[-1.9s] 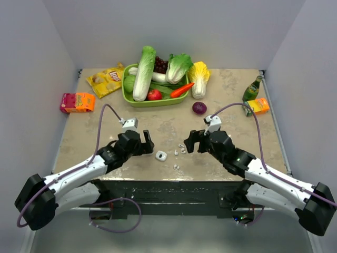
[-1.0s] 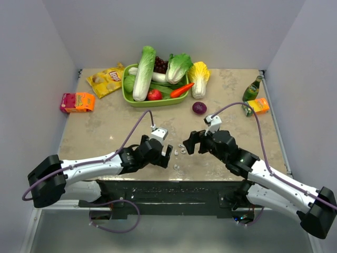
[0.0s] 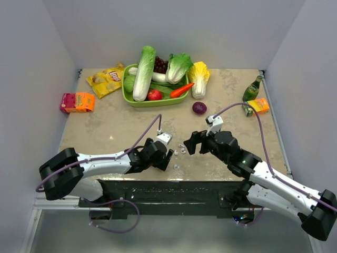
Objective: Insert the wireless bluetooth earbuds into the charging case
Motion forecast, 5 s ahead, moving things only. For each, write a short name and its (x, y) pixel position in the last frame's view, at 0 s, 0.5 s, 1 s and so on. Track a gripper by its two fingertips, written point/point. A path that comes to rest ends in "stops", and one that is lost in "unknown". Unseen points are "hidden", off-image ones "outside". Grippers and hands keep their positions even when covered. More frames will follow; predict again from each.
robot's left gripper: (153, 153)/(167, 161) (155, 152)/(169, 160) (155, 153)/(167, 159) (156, 152)/(168, 159) (156, 152)/(167, 158) (155, 153)/(168, 160) (156, 155)/(167, 161) (155, 154)/(168, 161) (158, 155)/(167, 160) (160, 140)/(170, 145) (160, 142)/(167, 151)
robot's right gripper: (184, 142)/(200, 136) (185, 143)/(201, 137) (186, 143)/(201, 138) (186, 143)/(202, 138) (186, 143)/(202, 138) (186, 143)/(202, 138) (186, 143)/(202, 138) (186, 143)/(202, 138) (186, 143)/(202, 137) (183, 133)/(199, 129) (178, 134)/(194, 128)

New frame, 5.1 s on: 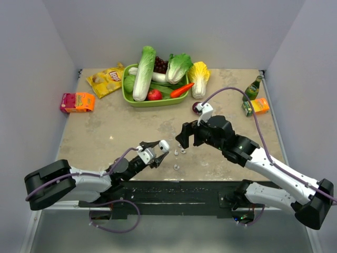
white charging case: (164, 146) (167, 144) (167, 143) (167, 143) (167, 143) (168, 143) (166, 143) (167, 144) (166, 145) (166, 145) (170, 140)
robot's left gripper: (161, 142)/(169, 151) (165, 138)/(172, 148) (166, 138)/(173, 149) (165, 138)/(172, 148) (164, 139)/(172, 149) (164, 139)/(171, 149) (163, 138)/(171, 149) (163, 139)/(170, 149) (162, 140)/(170, 150) (162, 140)/(170, 150) (166, 136)/(175, 148)
robot's right gripper: (176, 137)/(192, 130) (168, 145)/(181, 136) (166, 143)/(181, 136) (167, 142)/(181, 135) (169, 139)/(184, 132) (169, 136)/(179, 131) (167, 138)/(175, 134) (168, 137)/(172, 135) (167, 139)/(172, 137) (169, 139)/(170, 139) (174, 134)/(175, 134)

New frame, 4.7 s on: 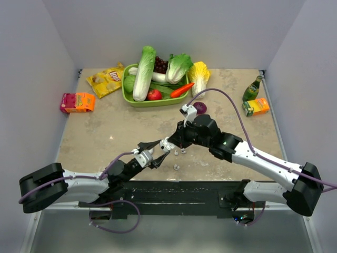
white charging case: (166, 145) (173, 136) (180, 133) (180, 143) (180, 149) (180, 150) (179, 149) (179, 149) (179, 148) (177, 146) (168, 146)
robot's left gripper: (162, 141)/(170, 151) (166, 136)/(178, 153) (166, 139)/(177, 154) (175, 145)/(178, 163) (181, 144)/(182, 162) (181, 144)/(183, 159) (182, 145)/(183, 157) (182, 144)/(183, 156) (183, 149)/(183, 154) (182, 147)/(183, 153) (169, 147)/(171, 152)
robot's right gripper: (170, 139)/(170, 139) (177, 129)/(177, 129) (182, 125)/(183, 125) (182, 136)/(182, 135) (181, 140)/(182, 140) (179, 142)/(180, 142) (178, 142)/(179, 142) (178, 142)/(178, 141) (178, 141)/(178, 141) (174, 144)/(180, 135) (182, 134)/(197, 127)

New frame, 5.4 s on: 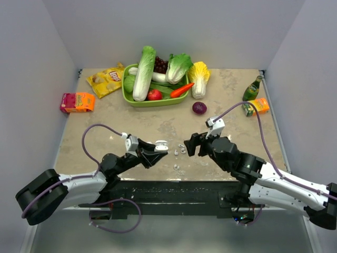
white charging case: (161, 146) (159, 148) (147, 144) (150, 144) (152, 144) stops
robot's left gripper: (165, 147)/(167, 152) (167, 150)/(169, 155) (152, 143)/(154, 149) (156, 144)/(158, 149) (159, 144)/(161, 149) stops
robot's right gripper: (185, 141)/(200, 136) (184, 152)/(191, 150) (183, 145)/(188, 144) (183, 146)/(186, 145) (184, 149)/(186, 149) (180, 153)/(183, 152) (177, 148)/(185, 145) (178, 145)/(185, 142) stops

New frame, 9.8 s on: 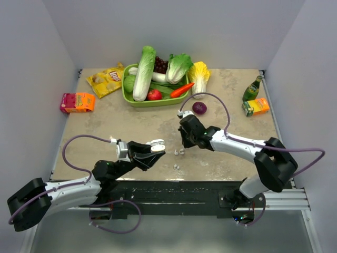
robot's right gripper: (184, 142)/(184, 142) (187, 143)/(188, 143) (185, 139)/(188, 138) (183, 140)/(192, 138) (195, 134)/(195, 134) (195, 133)/(195, 133) (191, 133)/(191, 133) (189, 137)/(189, 137) (191, 137)/(197, 137) (180, 134)/(190, 133) (182, 137)/(190, 136)

